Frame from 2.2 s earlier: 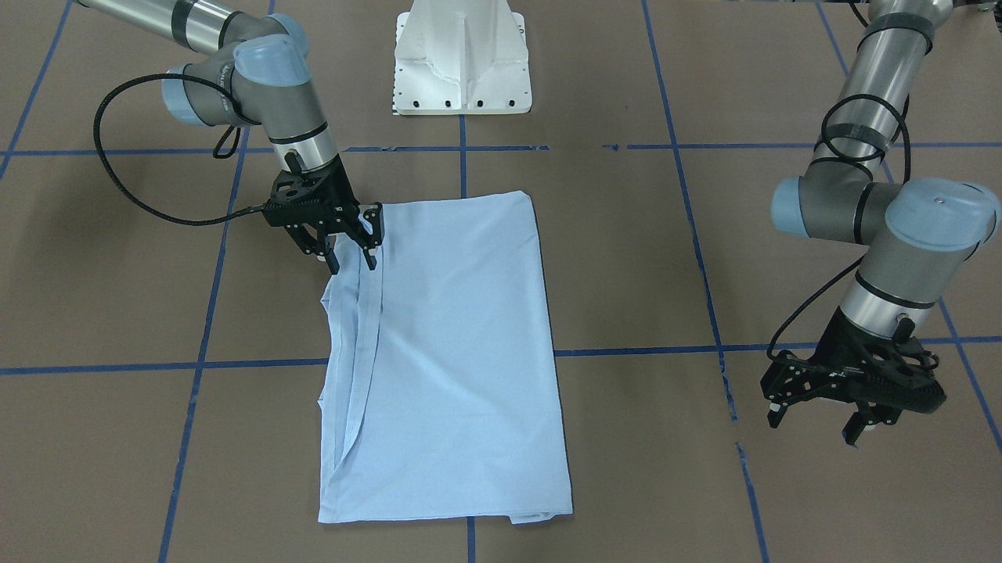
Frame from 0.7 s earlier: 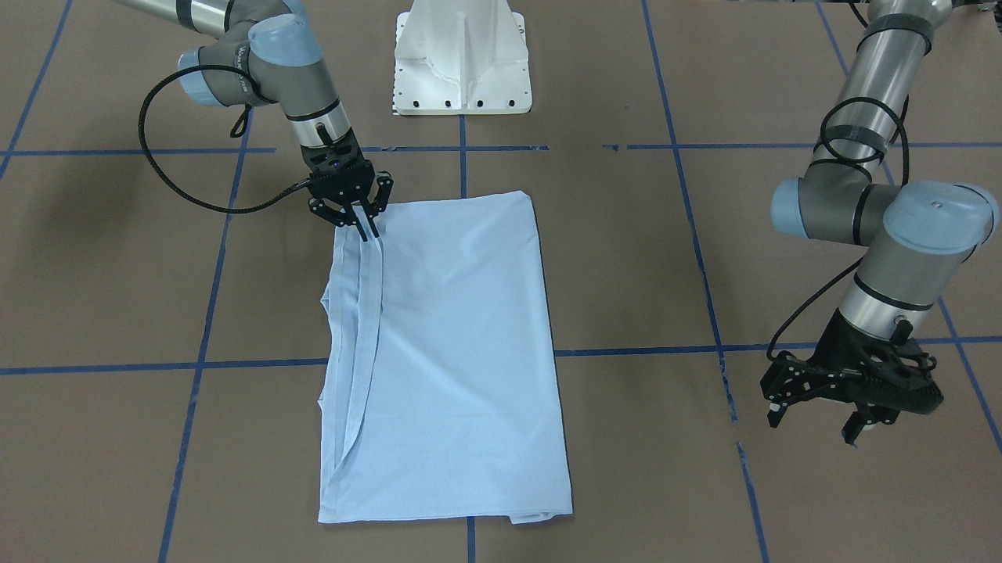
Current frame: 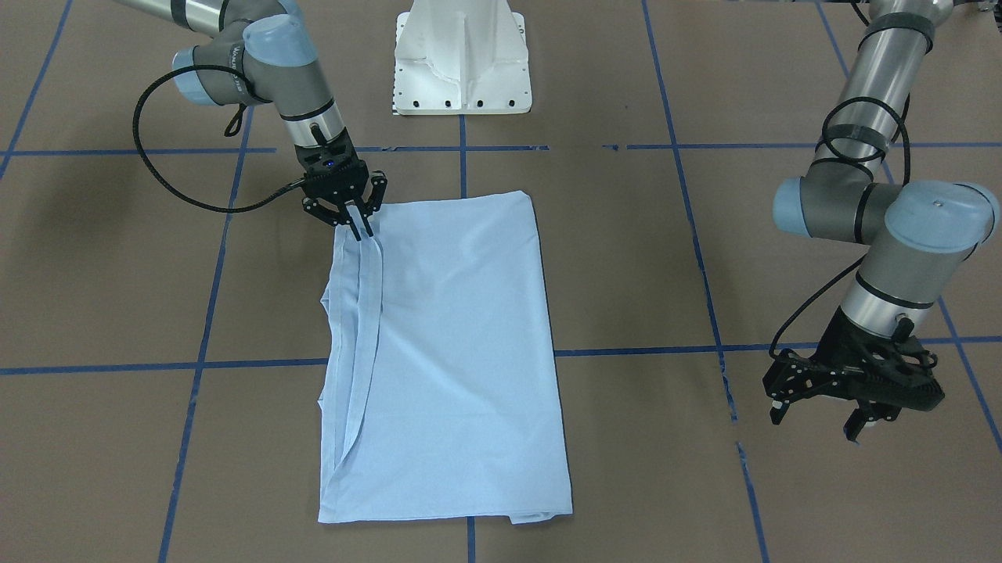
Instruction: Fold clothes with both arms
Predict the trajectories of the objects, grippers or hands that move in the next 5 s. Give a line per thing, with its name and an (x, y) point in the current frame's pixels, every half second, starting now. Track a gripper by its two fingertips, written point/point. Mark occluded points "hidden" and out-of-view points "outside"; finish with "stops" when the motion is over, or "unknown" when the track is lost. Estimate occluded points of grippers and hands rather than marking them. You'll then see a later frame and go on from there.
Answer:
robot's left gripper: (845, 436)/(776, 421) (844, 436)/(776, 421) (844, 436)/(775, 421) (843, 436)/(774, 421) (818, 416)/(754, 400) (714, 290)/(662, 273) (622, 197)/(575, 188) (550, 180)/(514, 180) (533, 195)/(499, 196) (530, 204)/(497, 206) (526, 204)/(493, 206)
robot's right gripper: (371, 235)/(361, 239) (372, 233)/(366, 235) (349, 227)/(349, 227) (321, 218)/(321, 218) (362, 204)/(328, 213) (353, 201)/(306, 212) (339, 221)/(292, 225) stops

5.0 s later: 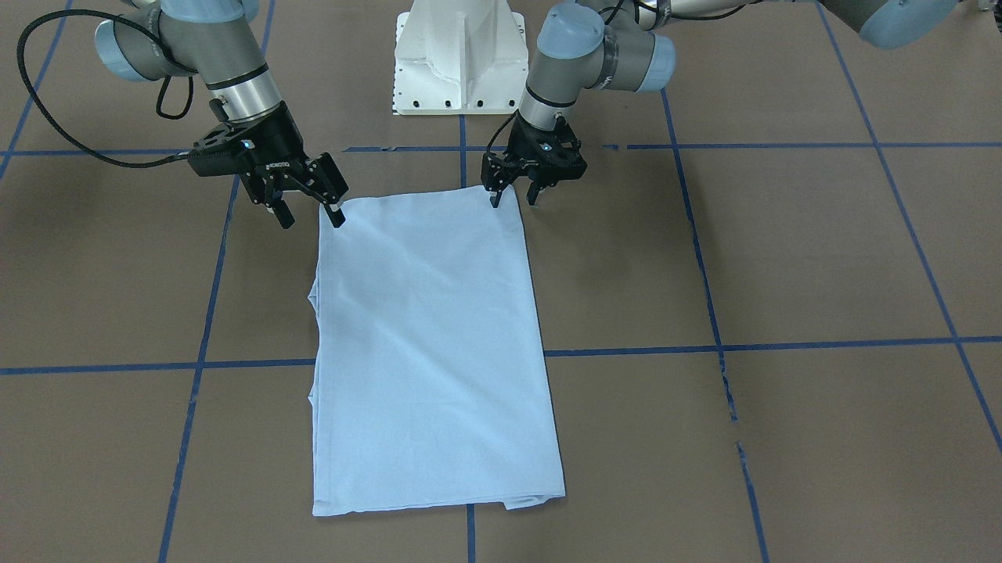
robot's left gripper: (527, 204)/(493, 206) (522, 201)/(490, 203) (519, 201)/(490, 203) (516, 201)/(491, 202) (514, 198)/(490, 199) (498, 197)/(497, 197) (496, 195)/(496, 195) (502, 204)/(501, 204) stops
robot's right gripper: (339, 227)/(293, 228) (338, 227)/(292, 228) (339, 228)/(292, 228) (339, 227)/(292, 228) (338, 228)/(291, 229) (337, 229)/(291, 229) (328, 235)/(285, 228) (344, 232)/(301, 220) (358, 227)/(318, 214) (366, 224)/(329, 209) (373, 232)/(339, 216)

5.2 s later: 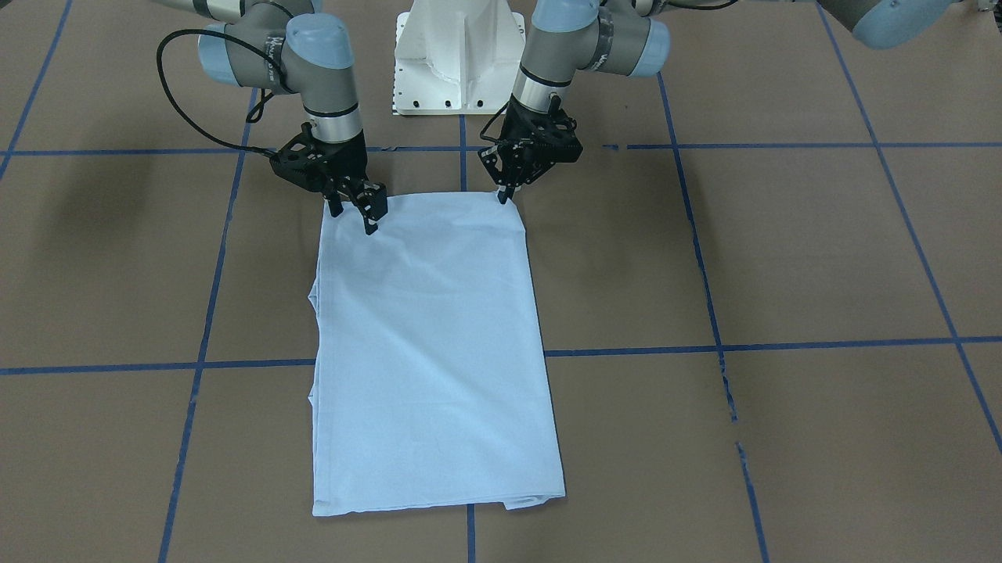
light blue shirt: (431, 353) (431, 353) (431, 354) (431, 354) (432, 355) (429, 317) (426, 272) (423, 273) (420, 277) (417, 281) (416, 287)
robot's left gripper: (503, 203)/(502, 203) (502, 203)/(502, 203) (502, 203)/(502, 203) (502, 201)/(501, 201) (502, 200)/(502, 200) (504, 183)/(503, 183) (507, 126)/(506, 126) (520, 82)/(520, 82) (514, 145)/(513, 144) (504, 240)/(503, 240) (509, 285)/(508, 285)
robot's right gripper: (371, 233)/(339, 217) (370, 233)/(341, 217) (372, 233)/(343, 217) (373, 232)/(349, 219) (363, 228)/(361, 227) (371, 213)/(369, 212) (368, 142)/(367, 141) (357, 101)/(356, 101) (357, 148)/(355, 148) (359, 220)/(357, 219) (352, 275)/(350, 274)

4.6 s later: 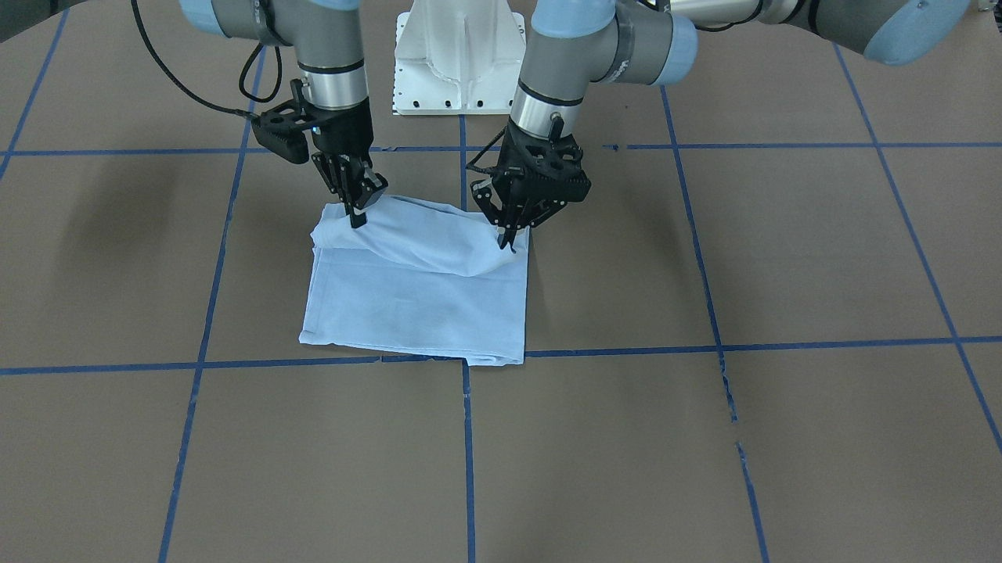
robot's left gripper: (504, 248)/(503, 248) (509, 287)/(508, 287) (508, 295)/(507, 295) (516, 301)/(506, 301) (552, 290)/(499, 282) (559, 288)/(503, 279) (563, 288)/(507, 279) (564, 289)/(508, 280) (563, 287)/(507, 278) (548, 291)/(494, 287) (518, 311)/(464, 312)
robot's right gripper: (359, 227)/(357, 226) (351, 280)/(350, 279) (348, 303)/(346, 302) (355, 315)/(329, 302) (404, 277)/(353, 266) (428, 248)/(374, 247) (424, 265)/(370, 264) (399, 310)/(343, 306) (368, 409)/(306, 400) (330, 452)/(264, 443) (328, 442)/(262, 435)

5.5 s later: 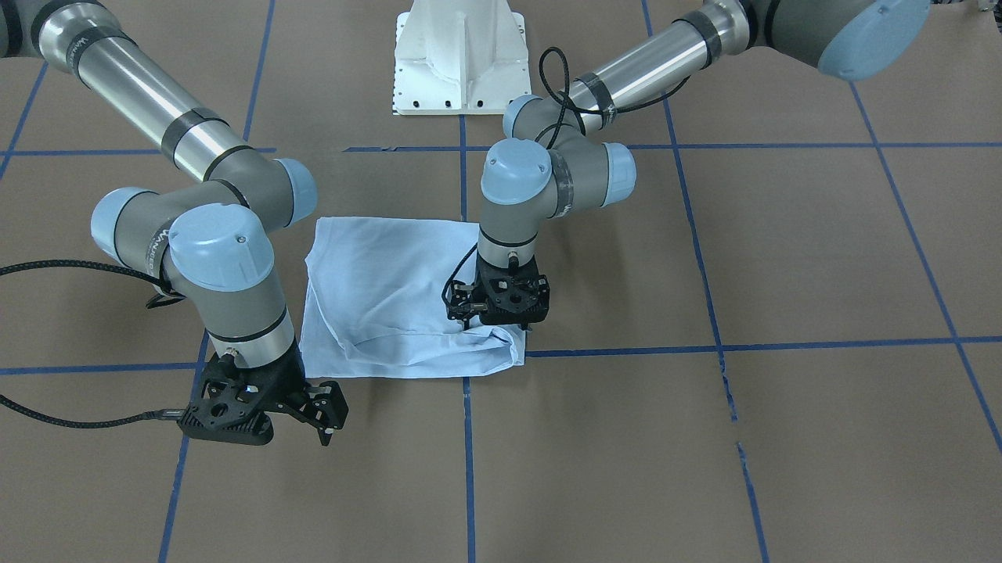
robot's left gripper: (520, 328)/(467, 331) (558, 371)/(502, 374) (583, 392)/(526, 396) (591, 381)/(530, 380) (657, 247)/(588, 237) (787, 203)/(711, 189) (986, 200)/(906, 187) outside outside outside outside
robot's right gripper: (326, 440)/(260, 433) (324, 440)/(258, 432) (326, 435)/(261, 428) (315, 402)/(250, 399) (167, 343)/(95, 351) outside outside outside outside stops

